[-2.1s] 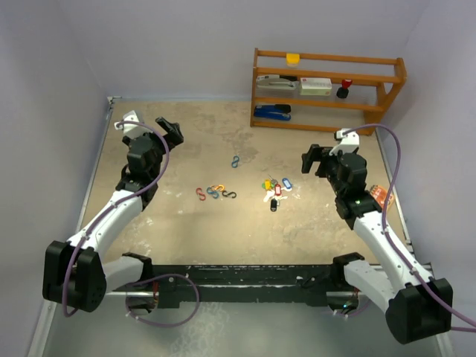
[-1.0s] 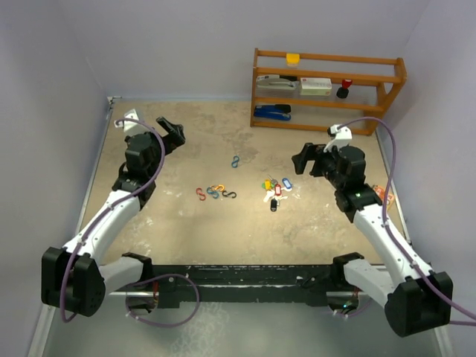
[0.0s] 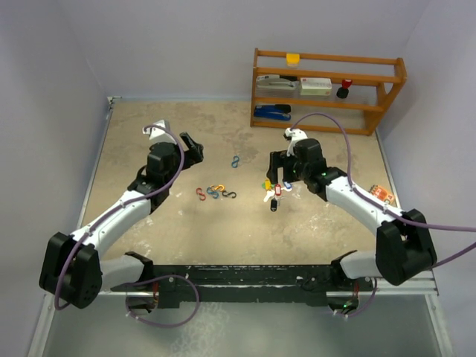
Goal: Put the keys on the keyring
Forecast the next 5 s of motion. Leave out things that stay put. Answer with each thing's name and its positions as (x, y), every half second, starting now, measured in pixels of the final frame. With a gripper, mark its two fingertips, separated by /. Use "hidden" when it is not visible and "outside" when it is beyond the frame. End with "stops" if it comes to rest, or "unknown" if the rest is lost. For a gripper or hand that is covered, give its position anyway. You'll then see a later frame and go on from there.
robot's left gripper: (182, 153)/(201, 147) (187, 153)/(195, 150) (191, 150)/(192, 150) (193, 141)/(195, 140) (185, 145)/(203, 137) (194, 142)/(195, 142) (196, 135)/(197, 135) (196, 142)/(212, 134) (202, 148)/(220, 143) (221, 159)/(238, 159) (223, 159)/(238, 160)
robot's right gripper: (268, 174)/(289, 170) (271, 172)/(292, 168) (271, 172)/(292, 168) (278, 163)/(279, 163) (273, 162)/(283, 162) (264, 165)/(287, 164) (260, 163)/(283, 165) (262, 163)/(284, 163) (265, 164)/(288, 162) (268, 166)/(292, 164) (269, 168)/(293, 166)

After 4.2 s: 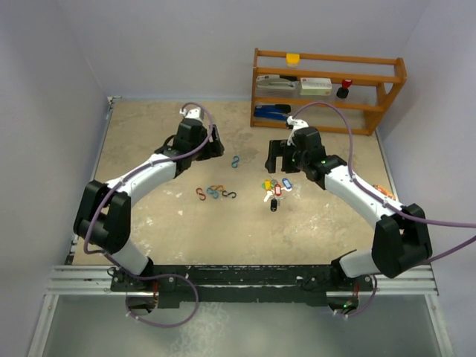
robot's left gripper: (205, 152)/(223, 149) (224, 162)/(239, 163) (223, 160)/(238, 162) (228, 158)/(242, 161) (230, 160)/(242, 163) (232, 160)/(239, 162) (232, 160)/(238, 162) (234, 159)/(238, 160) (235, 159)/(236, 160) (232, 161)/(233, 161) (233, 153)/(235, 154)
robot's right gripper: (267, 165)/(290, 163) (269, 167)/(292, 165) (269, 169)/(293, 166) (270, 169)/(293, 167) (270, 169)/(293, 166) (271, 169)/(294, 166) (271, 169)/(294, 166) (271, 169)/(294, 167) (271, 171)/(294, 168) (271, 172)/(294, 169) (275, 179)/(293, 177)

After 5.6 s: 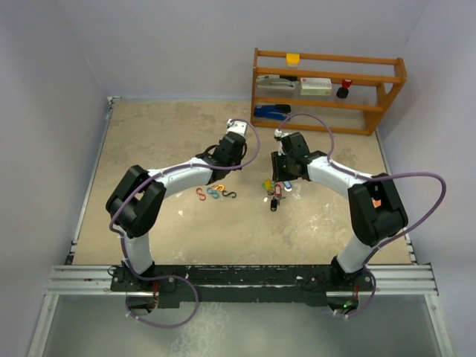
key with green tag: (269, 182) (269, 182) (269, 182) (269, 182) (274, 179) (271, 176) (260, 171) (256, 171) stops
robot's right gripper: (274, 179)/(281, 178) (273, 182)/(278, 182) (272, 183)/(276, 183) (274, 183)/(274, 183) (273, 171)/(273, 171) (272, 169)/(272, 169) (261, 165)/(261, 165) (255, 163)/(255, 163) (256, 165)/(256, 165) stops

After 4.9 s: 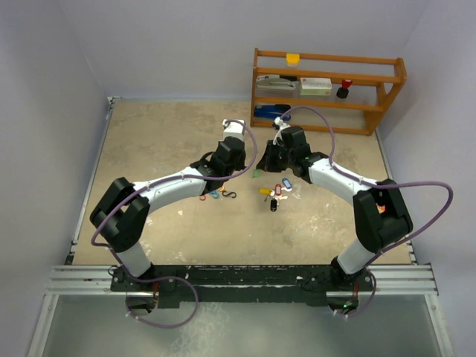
key with green tag: (257, 173) (257, 174) (257, 172) (254, 170) (250, 170) (249, 171) (251, 173) (253, 182) (253, 187) stops
robot's right gripper: (258, 166)/(258, 166) (258, 167)/(258, 167) (258, 166)/(258, 166) (254, 162)/(254, 162) (249, 161)/(249, 161) (249, 162)/(249, 162) (251, 165)/(251, 165) (255, 176)/(255, 176) (254, 177)/(257, 177) stops

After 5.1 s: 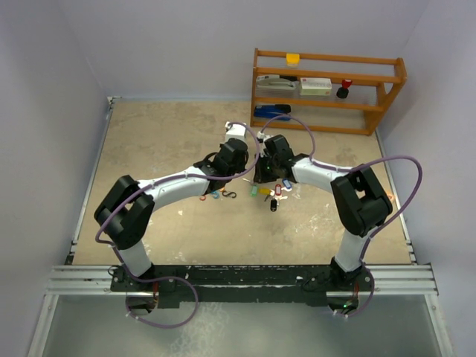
key with green tag: (253, 187) (253, 187) (253, 187) (253, 187) (253, 187) (254, 187) (255, 187) (252, 173) stops
robot's right gripper: (254, 180)/(257, 180) (254, 181)/(256, 181) (254, 184)/(257, 184) (255, 184)/(257, 184) (256, 184)/(257, 184) (257, 184)/(258, 183) (259, 182)/(259, 182) (257, 168)/(257, 168) (252, 167)/(252, 167) stops

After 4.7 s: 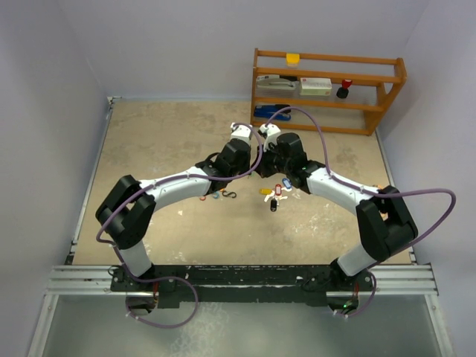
key with green tag: (250, 174) (249, 176) (248, 177) (247, 178) hidden hidden hidden hidden (201, 162) (201, 162) hidden
robot's left gripper: (247, 162)/(248, 162) (247, 162)/(248, 162) (248, 162)/(249, 163) (244, 160)/(246, 160) (239, 151)/(241, 152) (229, 151)/(231, 151) (221, 146)/(225, 145) (201, 141)/(206, 140) (190, 145)/(200, 142) (188, 143)/(203, 138) (210, 158)/(224, 156)
robot's right gripper: (251, 167)/(251, 167) (250, 168)/(250, 168) (249, 170)/(249, 170) (247, 177)/(258, 172) (257, 175)/(273, 171) (259, 175)/(275, 171) (259, 175)/(275, 171) (258, 175)/(274, 172) (258, 175)/(274, 172) (259, 177)/(276, 173) (263, 181)/(278, 178)

